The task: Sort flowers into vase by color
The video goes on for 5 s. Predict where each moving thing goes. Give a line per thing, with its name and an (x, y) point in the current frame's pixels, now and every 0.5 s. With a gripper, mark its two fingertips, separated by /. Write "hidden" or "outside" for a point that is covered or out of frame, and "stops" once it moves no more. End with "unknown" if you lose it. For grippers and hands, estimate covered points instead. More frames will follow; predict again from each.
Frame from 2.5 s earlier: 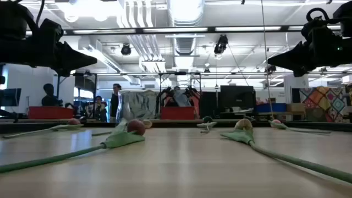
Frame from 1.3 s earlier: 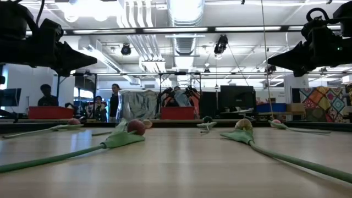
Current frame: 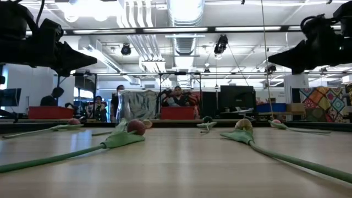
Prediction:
dark purple tulip: (207, 125) (207, 125) (207, 125) (207, 125) (207, 125) (207, 125) (206, 125) (205, 121) (175, 80) (154, 45) (138, 45)
robot's left gripper: (96, 61)/(96, 61) (96, 61)/(96, 61) (96, 61)/(96, 61) (96, 61)/(96, 61) (96, 61)/(96, 61) (96, 61)/(96, 61) (96, 61)/(96, 61) (96, 61)/(96, 61) (96, 51)/(96, 51) stops
robot's right gripper: (265, 72)/(265, 72) (264, 72)/(264, 72) (268, 98)/(268, 98) (256, 98)/(256, 98) (230, 101)/(231, 101) (204, 112)/(211, 116) (201, 126)/(209, 129) (202, 126)/(202, 126) (168, 69)/(169, 70) (155, 35)/(156, 36) (140, 35)/(140, 35)

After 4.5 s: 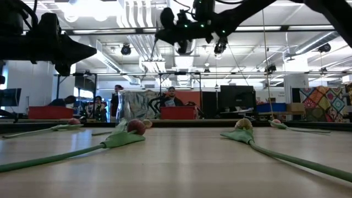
dark purple tulip: (154, 45) (138, 45) (136, 56) (134, 63) (132, 68) (130, 72) (128, 77) (129, 79) (132, 80) stops
robot's left gripper: (96, 52)/(96, 52) (96, 52)/(96, 52) (96, 53)/(96, 53) (96, 53)/(96, 53) (96, 53)/(96, 53) (96, 50)/(96, 50) (95, 40)/(95, 40) (95, 39)/(95, 39) (101, 41)/(101, 41) (107, 87)/(107, 87) (122, 107)/(122, 107)
robot's right gripper: (155, 35)/(156, 36) (140, 35)/(140, 35) (139, 44)/(139, 44) (137, 51)/(138, 52) (132, 53)/(134, 54) (129, 59)/(132, 62) (130, 58)/(136, 63) (140, 46)/(146, 51) (152, 63)/(153, 63) (184, 68)/(184, 68) (214, 60)/(214, 60)

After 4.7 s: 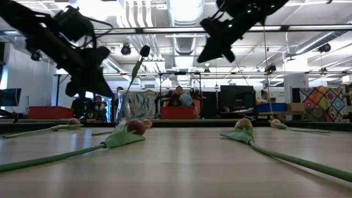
peach flower: (123, 129) (123, 129) (123, 118) (122, 90) (120, 63) (130, 40) (147, 19) (191, 12) (283, 10) hidden hidden
robot's left gripper: (112, 96)/(112, 96) (131, 113)/(133, 112) (137, 128)/(143, 127) (144, 116)/(144, 116) (141, 61)/(141, 61) (148, 13)/(148, 13) (160, 4)/(160, 4) (161, 11)/(161, 6) (162, 17)/(161, 8) (161, 19)/(161, 11) (161, 20)/(160, 12)
robot's right gripper: (198, 64)/(198, 64) (218, 58)/(218, 59) (220, 60)/(220, 60) (218, 58)/(218, 58) (197, 29)/(197, 29) (167, 0)/(168, 6) outside outside outside outside outside

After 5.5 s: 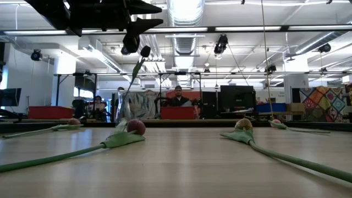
peach flower: hidden (340, 8) (342, 7) (340, 8) (338, 8) (333, 10) stops
robot's left gripper: (161, 20)/(160, 12) (161, 20)/(160, 12) (161, 22)/(160, 14) (161, 22)/(160, 14) (161, 21)/(160, 13) (160, 24)/(160, 18) (147, 44)/(147, 40) (110, 83)/(113, 80) (69, 108)/(74, 107) (53, 120)/(65, 121) (53, 129)/(60, 130)
robot's right gripper: outside outside outside outside outside outside (308, 4)/(308, 4) (287, 19)/(287, 19) (281, 16)/(281, 16) stops

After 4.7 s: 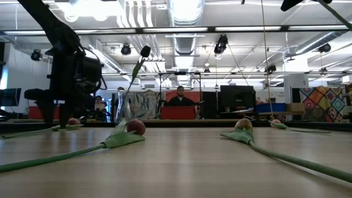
red tulip: (48, 129) (55, 125) (59, 108) (92, 66) (113, 41) (125, 37) (126, 49) (126, 63) (126, 75) (127, 77) (130, 78)
robot's left gripper: (50, 125)/(61, 127) (62, 127)/(65, 127) (76, 107)/(76, 107) (102, 57)/(102, 57) (113, 28)/(113, 28) (126, 20)/(126, 20) (126, 41)/(126, 41) (127, 57)/(127, 57) (127, 67)/(129, 66) (122, 69)/(126, 67) (116, 65)/(120, 63)
robot's right gripper: (280, 17)/(280, 17) (280, 17)/(280, 17) (279, 17)/(279, 17) (279, 17)/(279, 17) (279, 20)/(279, 20) (277, 20)/(277, 20) (275, 19)/(275, 19) (275, 18)/(275, 18) (272, 16)/(272, 16) stops

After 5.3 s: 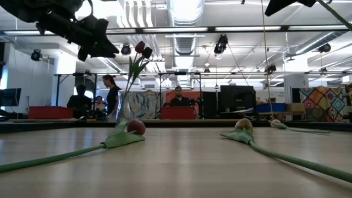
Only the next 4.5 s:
light pink tulip: (296, 128) (296, 128) (296, 128) (296, 128) (296, 128) (291, 119) (283, 77) (318, 31) (338, 3) hidden
robot's left gripper: (116, 55)/(119, 52) (129, 44)/(129, 43) (134, 29)/(134, 29) (134, 29)/(134, 29) (134, 31)/(134, 31) stops
robot's right gripper: (264, 22)/(264, 22) (252, 31)/(252, 31) (268, 77)/(268, 77) (279, 112)/(287, 112) (278, 129)/(286, 128) (276, 124)/(277, 124) (269, 68)/(269, 68) (277, 23)/(277, 24) outside outside

